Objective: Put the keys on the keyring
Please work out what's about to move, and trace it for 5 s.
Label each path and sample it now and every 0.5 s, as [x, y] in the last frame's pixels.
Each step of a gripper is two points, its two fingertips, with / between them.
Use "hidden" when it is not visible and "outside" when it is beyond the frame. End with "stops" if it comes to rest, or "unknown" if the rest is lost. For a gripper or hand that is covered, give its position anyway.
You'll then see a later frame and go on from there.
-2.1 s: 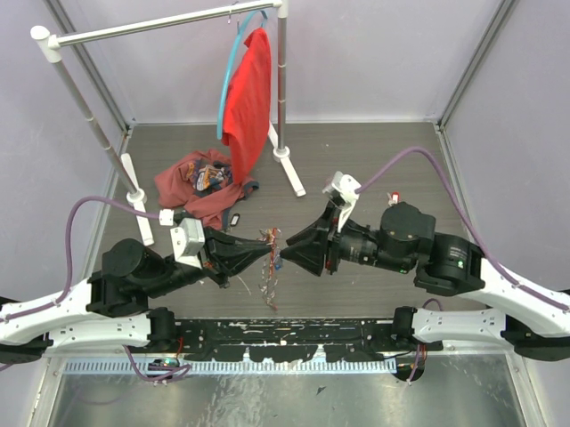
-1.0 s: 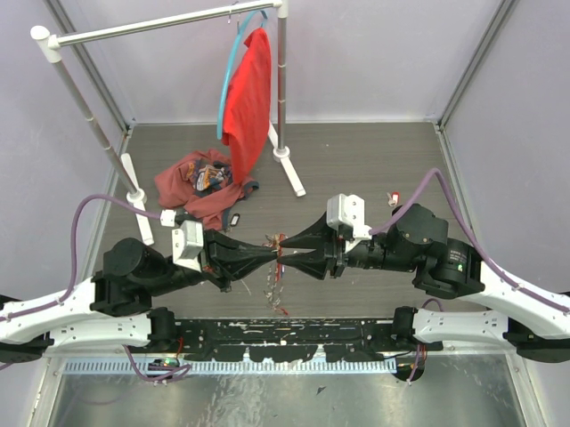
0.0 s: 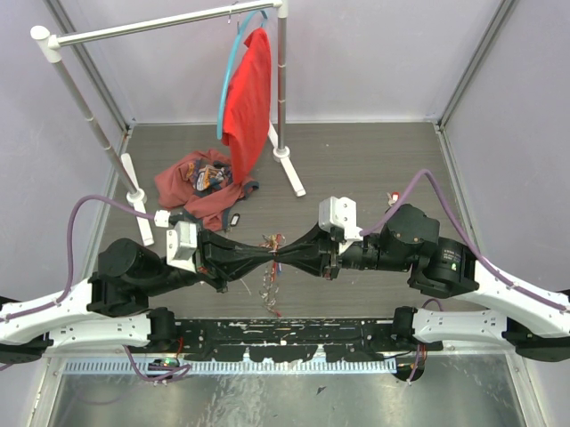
large keyring with red handle and keys: [273, 270] [280, 270] [288, 272] [298, 285] [299, 288] [297, 292] [293, 288] [288, 277] [283, 269] [281, 271] [279, 270]
robot's left gripper: [275, 253]/[275, 253] [275, 253]/[276, 259] [272, 253]/[274, 265] [291, 269]/[292, 281] [297, 268]/[299, 281] [297, 269]/[298, 281] [297, 275]/[297, 275] [287, 264]/[287, 264] [282, 253]/[282, 253] stops
robot's right gripper: [275, 256]/[275, 253] [276, 255]/[276, 255] [290, 263]/[290, 263] [304, 273]/[304, 273] [303, 277]/[303, 277] [302, 279]/[302, 279] [300, 278]/[300, 278] [298, 262]/[300, 254] [296, 259]/[298, 252] [290, 263]/[291, 257] [281, 273]/[283, 262]

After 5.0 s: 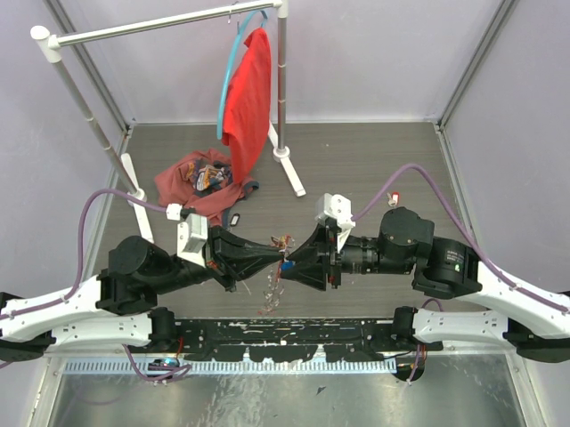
large keyring with red handle and keys: [279, 270] [281, 271] [288, 275] [282, 273] [269, 270] [264, 273] [288, 267] [304, 261] stops
robot's left gripper: [283, 252]/[283, 252] [283, 252]/[283, 252] [288, 254]/[288, 254] [284, 256]/[284, 256] [269, 254]/[269, 254] [259, 248]/[259, 248] [308, 248]/[308, 248] [319, 220]/[326, 230] [281, 206]/[296, 218] [242, 223]/[260, 233] [243, 226]/[260, 235]
robot's right gripper: [281, 273]/[283, 262] [287, 266]/[287, 265] [292, 265]/[292, 263] [310, 260]/[316, 243] [304, 250]/[320, 227] [314, 245]/[331, 223] [332, 245]/[350, 227] [340, 236]/[363, 225] [321, 234]/[349, 225] [312, 263]/[326, 260] [309, 287]/[319, 289]

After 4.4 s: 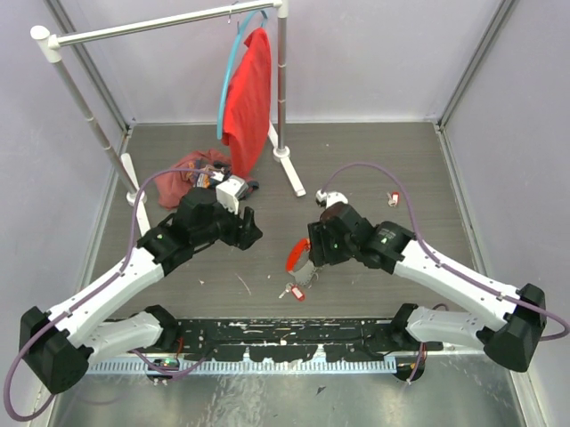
large keyring with red handle and keys: [306, 260] [306, 260] [306, 260] [306, 260] [307, 259] [305, 259] [291, 263] [295, 235] [300, 222] stops
robot's left gripper: [244, 223]/[262, 232] [243, 226]/[260, 234] [243, 226]/[260, 235] [243, 226]/[261, 235] [244, 227]/[261, 236] [245, 228]/[262, 237] [247, 223]/[261, 235] [258, 218]/[271, 236] [282, 213]/[294, 234] [291, 212]/[302, 230] [301, 217]/[307, 227]
robot's right gripper: [312, 257]/[329, 253] [309, 288]/[320, 290] [307, 284]/[314, 286] [307, 284]/[312, 286] [309, 283]/[310, 283] [316, 275]/[316, 275] [304, 254]/[304, 254] [301, 222]/[301, 222] [308, 218]/[308, 218] [310, 213]/[310, 213] [311, 212]/[311, 212]

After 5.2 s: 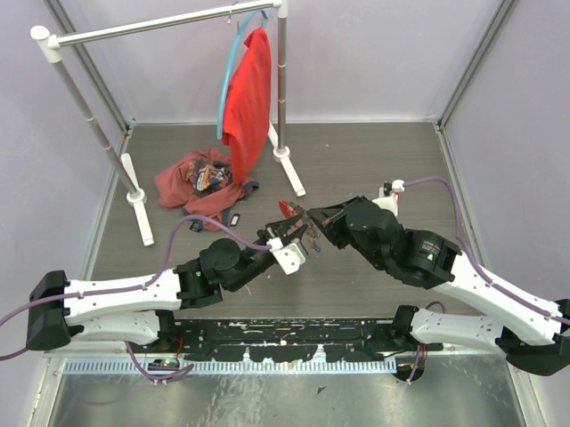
large keyring with red handle and keys: [301, 223] [298, 223] [299, 225] [298, 223] [299, 224] [300, 225] [299, 226] [298, 227] [292, 227] [293, 230] [299, 241]
robot's left gripper: [302, 215]/[307, 223] [302, 212]/[307, 220] [303, 211]/[306, 216] [302, 210]/[304, 213] [304, 212]/[304, 212] [301, 211]/[301, 211] [300, 211]/[300, 211] [299, 210]/[299, 210] [289, 211]/[289, 211] [295, 217]/[295, 217] [301, 225]/[301, 225]
robot's right gripper: [311, 212]/[311, 212] [309, 214]/[309, 214] [309, 213]/[309, 213] [307, 214]/[307, 214] [306, 212]/[306, 212] [304, 211]/[304, 211] [303, 210]/[305, 213] [308, 208]/[313, 216] [337, 205]/[347, 206] [327, 219]/[335, 205] [310, 239]/[314, 222]

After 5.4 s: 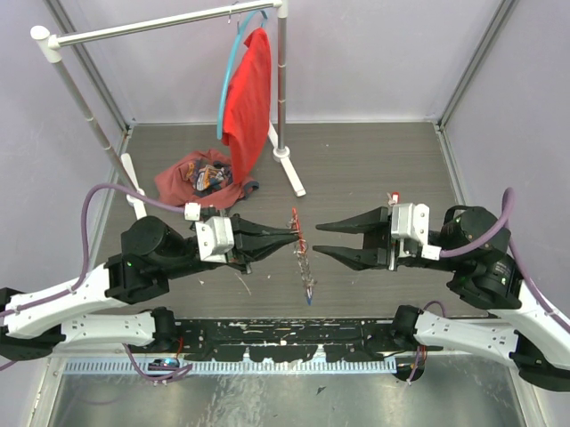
large keyring with red handle and keys: [302, 252] [302, 254] [304, 253] [306, 255] [305, 258] [309, 262] [310, 262] [306, 253] [306, 257] [312, 262] [313, 259]
robot's left gripper: [299, 234]/[299, 234] [301, 241]/[301, 241] [301, 243]/[301, 243] [303, 244]/[303, 244] [292, 233]/[295, 245] [301, 243]/[303, 252] [301, 238]/[304, 251] [309, 238]/[311, 253] [310, 239]/[312, 254] [313, 243]/[314, 252] [314, 246]/[314, 246]
robot's right gripper: [310, 244]/[312, 226] [298, 247]/[299, 234] [298, 246]/[298, 238] [300, 243]/[300, 243] [307, 239]/[307, 239] [309, 244]/[309, 244] [317, 243]/[317, 243] stops

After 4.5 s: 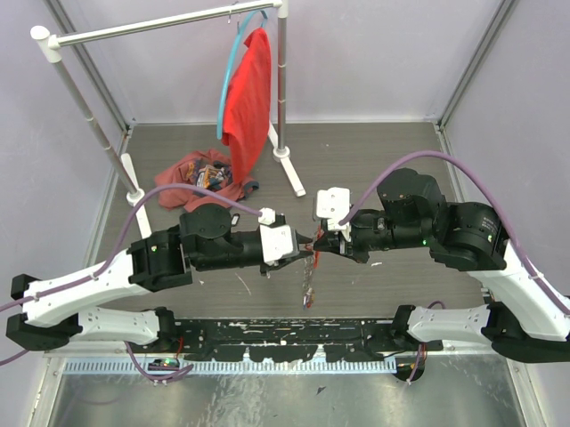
large keyring with red handle and keys: [312, 262] [313, 259] [304, 261] [298, 266] [295, 271] [295, 274] [294, 277] [298, 275] [299, 272] [293, 277] [293, 274]
robot's left gripper: [313, 243]/[314, 252] [314, 246]/[314, 246] [307, 253]/[307, 253] [303, 255]/[303, 255] [295, 265]/[295, 265] stops
robot's right gripper: [315, 247]/[315, 247] [316, 247]/[316, 247] [328, 247]/[333, 221] [320, 247]/[331, 216] [324, 254]/[331, 227] [330, 261]/[336, 234] [329, 271]/[333, 245] [328, 271]/[331, 246] [326, 273]/[328, 247] stops

